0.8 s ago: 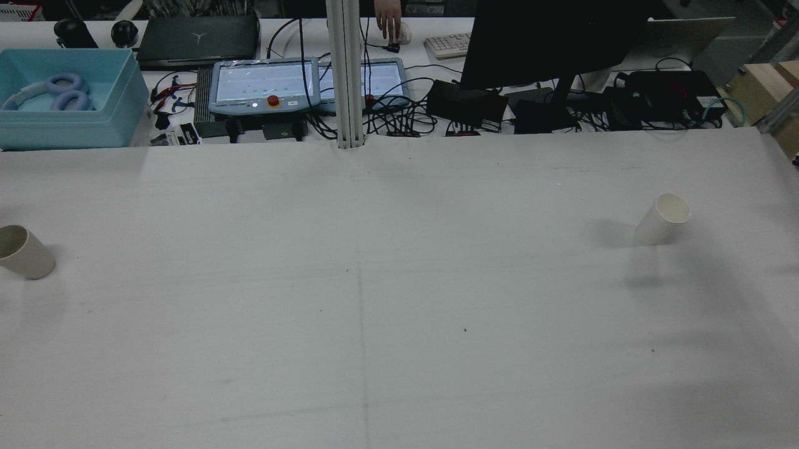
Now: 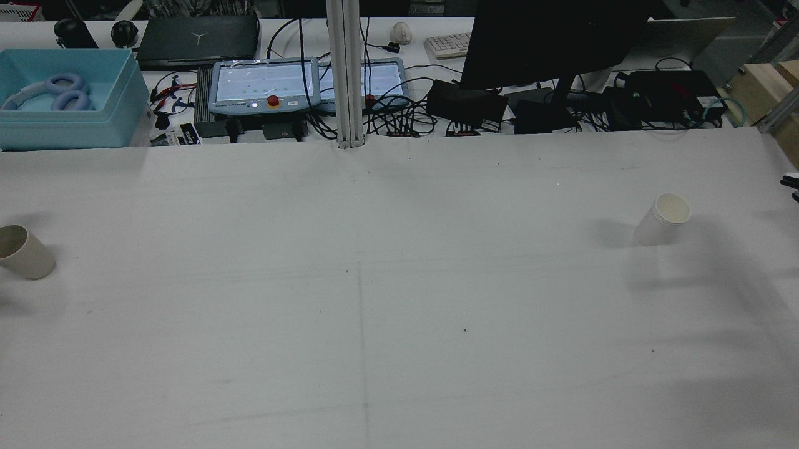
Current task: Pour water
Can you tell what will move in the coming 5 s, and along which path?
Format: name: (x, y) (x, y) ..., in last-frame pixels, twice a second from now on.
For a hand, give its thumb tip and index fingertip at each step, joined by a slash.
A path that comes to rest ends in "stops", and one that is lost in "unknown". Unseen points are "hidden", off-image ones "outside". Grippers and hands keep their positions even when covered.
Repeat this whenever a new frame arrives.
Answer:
beige cup: (24, 252) (24, 252) (24, 252) (24, 252) (26, 252) (26, 254) (24, 256) (31, 240) (37, 222) (38, 212) (33, 209)
left robot hand: outside (2, 286)/(19, 186) (5, 291)/(21, 191) (5, 292)/(23, 194) (19, 298)/(38, 201) (29, 301)/(50, 204) (37, 296)/(58, 206) (57, 273)/(71, 197) (69, 249)/(79, 183) (72, 236)/(82, 174) (68, 233)/(78, 171)
right robot hand: (798, 217)/(782, 178) (798, 217)/(779, 176) (798, 217)/(777, 177) (798, 217)/(777, 177) (798, 217)/(779, 177) (798, 217)/(781, 177) (798, 216)/(785, 176) (798, 218)/(781, 176) (776, 217)/(755, 171) (737, 214)/(720, 160) (693, 231)/(679, 174)

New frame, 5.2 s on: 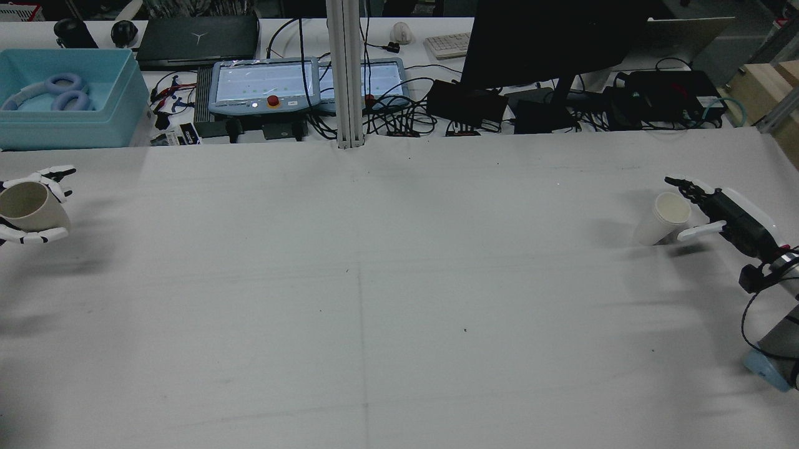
beige cup: (31, 208) (20, 214) (32, 213) (181, 209) (278, 215) (368, 223) (414, 214) (395, 197) (283, 179) (194, 166) (133, 153)
white paper cup: (663, 220) (650, 216) (646, 189) (611, 135) (557, 144) (501, 161) (466, 182) (515, 163) (670, 118) (739, 126) (765, 159)
left robot hand: (66, 232)/(76, 170) (51, 237)/(60, 176) (64, 235)/(73, 174) (206, 238)/(221, 176) (296, 246)/(312, 190) (379, 254)/(396, 205) (419, 244)/(434, 195) (402, 227)/(421, 179) (296, 208)/(315, 163) (211, 194)/(232, 150) (154, 181)/(175, 136)
right robot hand: (678, 237)/(665, 180) (631, 236)/(635, 188) (620, 205)/(627, 151) (574, 148)/(581, 93) (519, 159)/(523, 101) (464, 180)/(463, 119) (432, 202)/(429, 142) (472, 179)/(455, 108) (618, 124)/(621, 51) (687, 122)/(700, 63) (716, 153)/(727, 103)

